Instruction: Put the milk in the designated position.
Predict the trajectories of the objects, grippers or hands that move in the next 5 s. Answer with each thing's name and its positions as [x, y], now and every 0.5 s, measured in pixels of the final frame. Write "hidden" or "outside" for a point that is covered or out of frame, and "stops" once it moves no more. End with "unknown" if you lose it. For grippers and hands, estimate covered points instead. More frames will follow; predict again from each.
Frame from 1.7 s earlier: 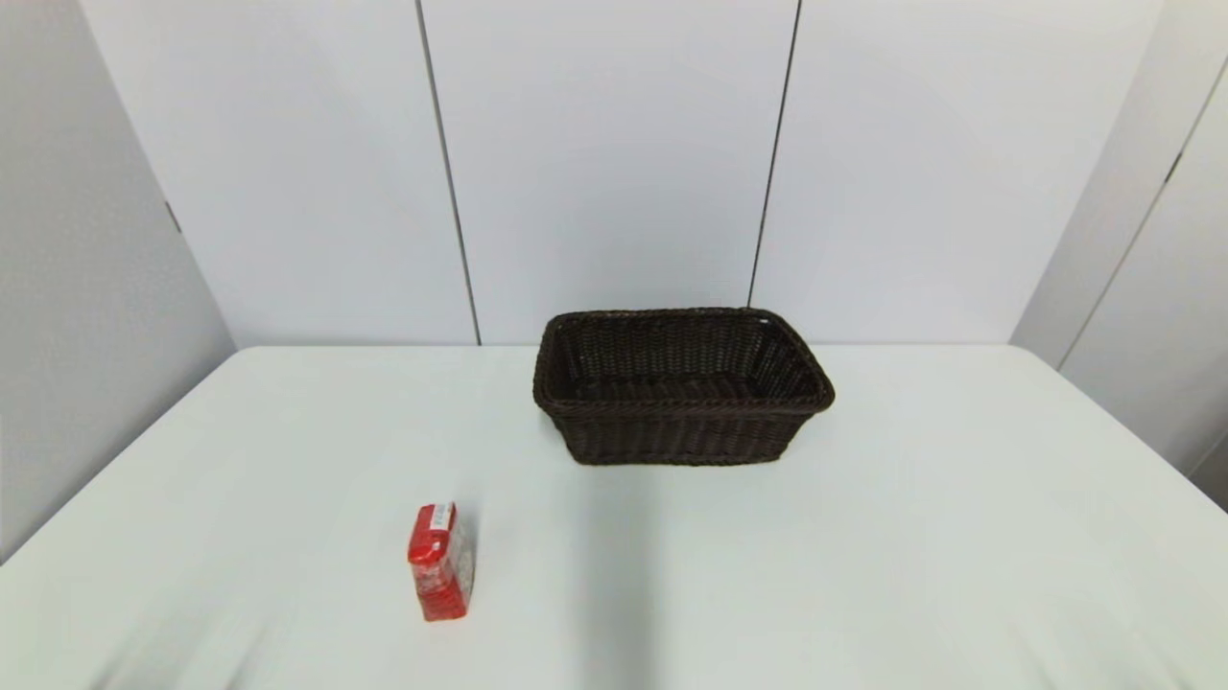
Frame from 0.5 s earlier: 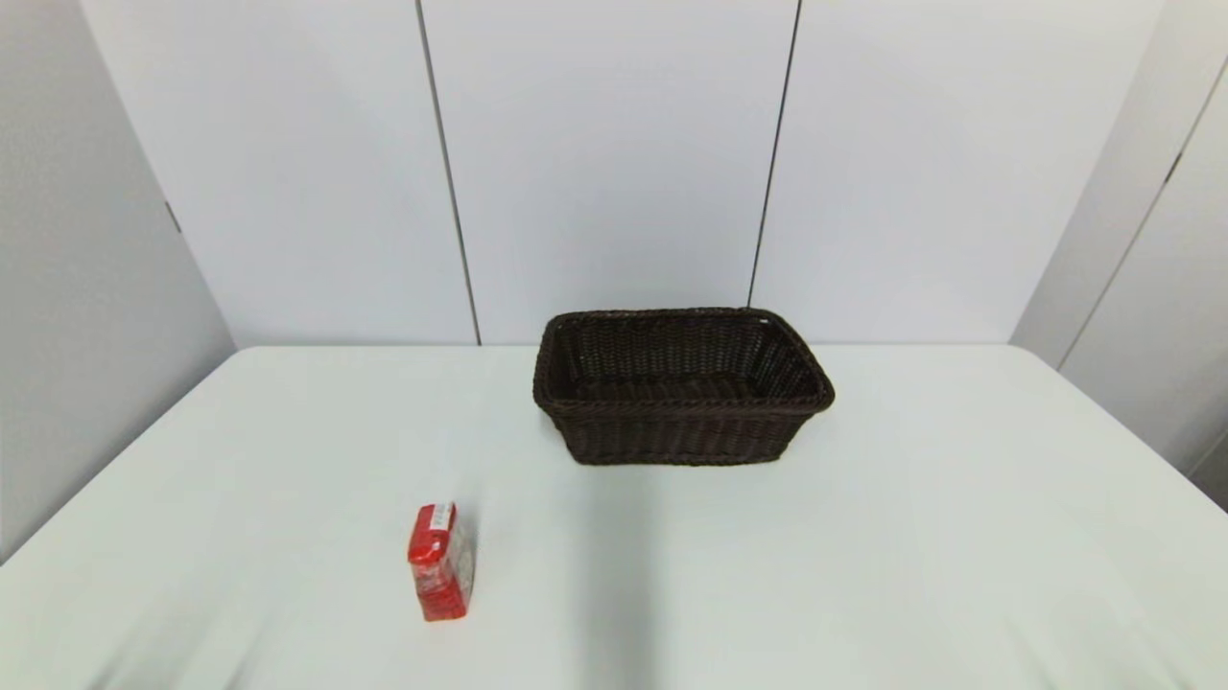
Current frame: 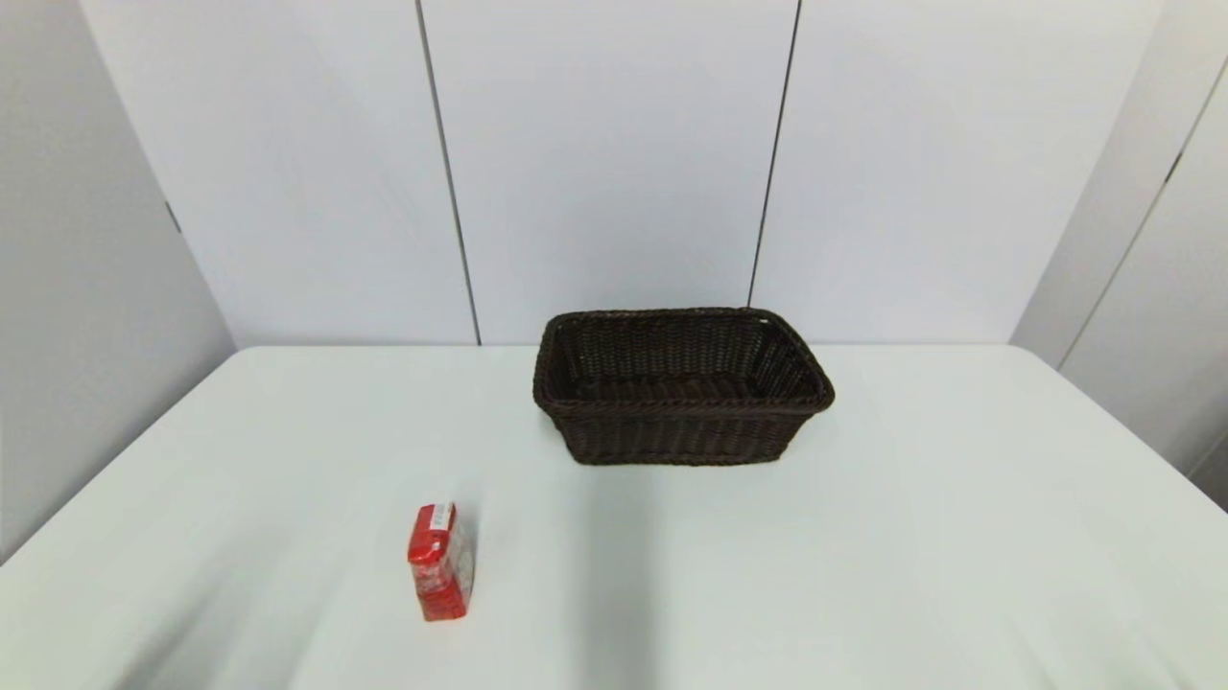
robot's left gripper: outside outside outside [281, 630] [300, 620] [256, 585] [237, 661] [295, 649] [381, 602] [389, 548] [418, 562]

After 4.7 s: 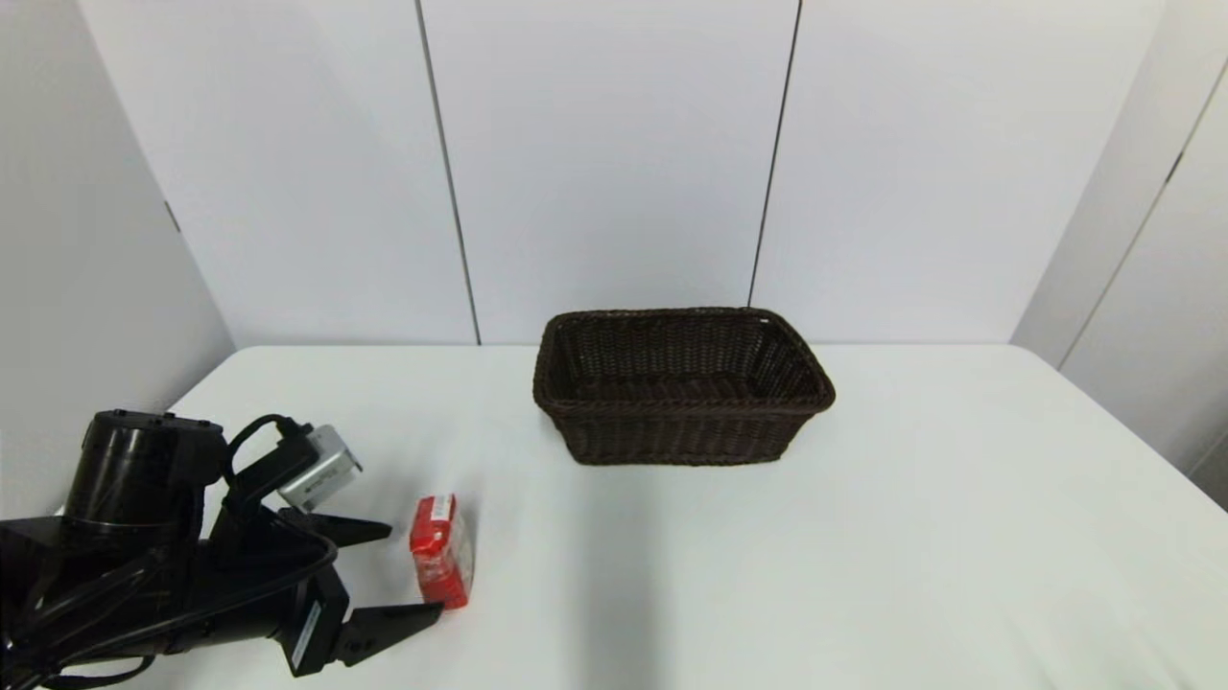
red milk carton: [441, 550] [441, 550] [441, 550] [441, 550] [442, 554] [443, 558] [441, 511] [508, 482] [623, 496] [677, 499] [683, 514]
robot's left gripper: [394, 570] [428, 538] [427, 568] [426, 571] [433, 562] [440, 551] [429, 528] [501, 485] [633, 489] [675, 493] [679, 502]

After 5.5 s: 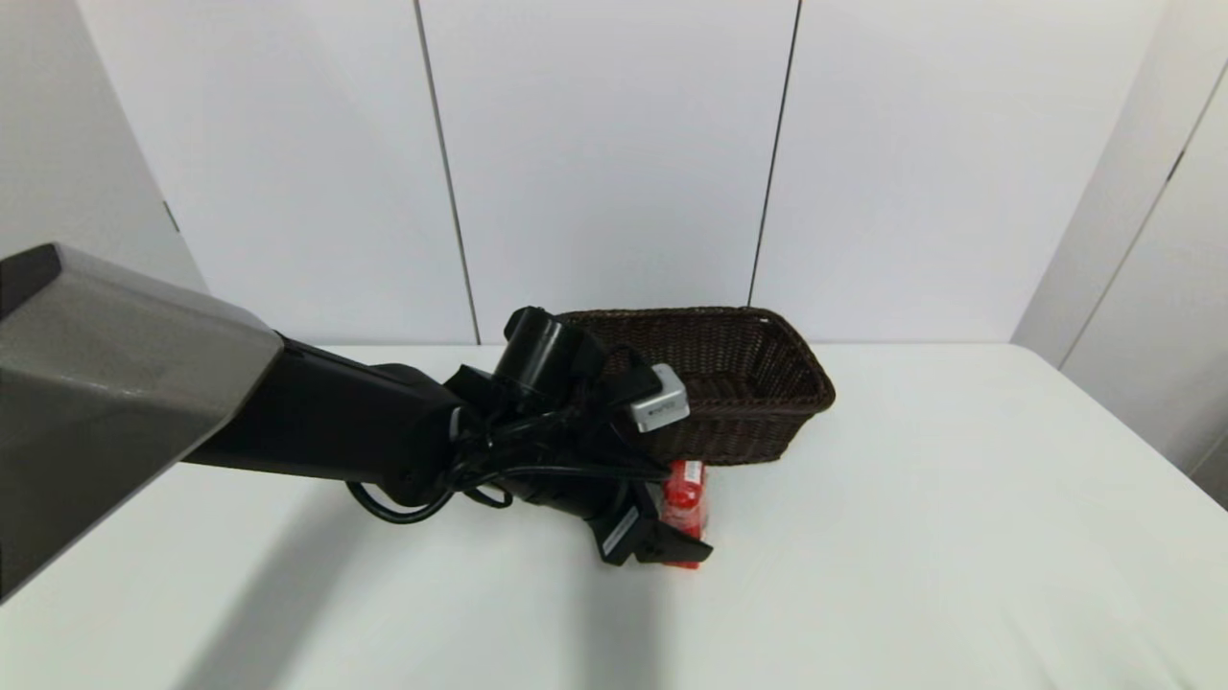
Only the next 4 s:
robot's left gripper: [673, 503] [625, 522] [476, 527] [283, 442] [46, 490] outside outside stops

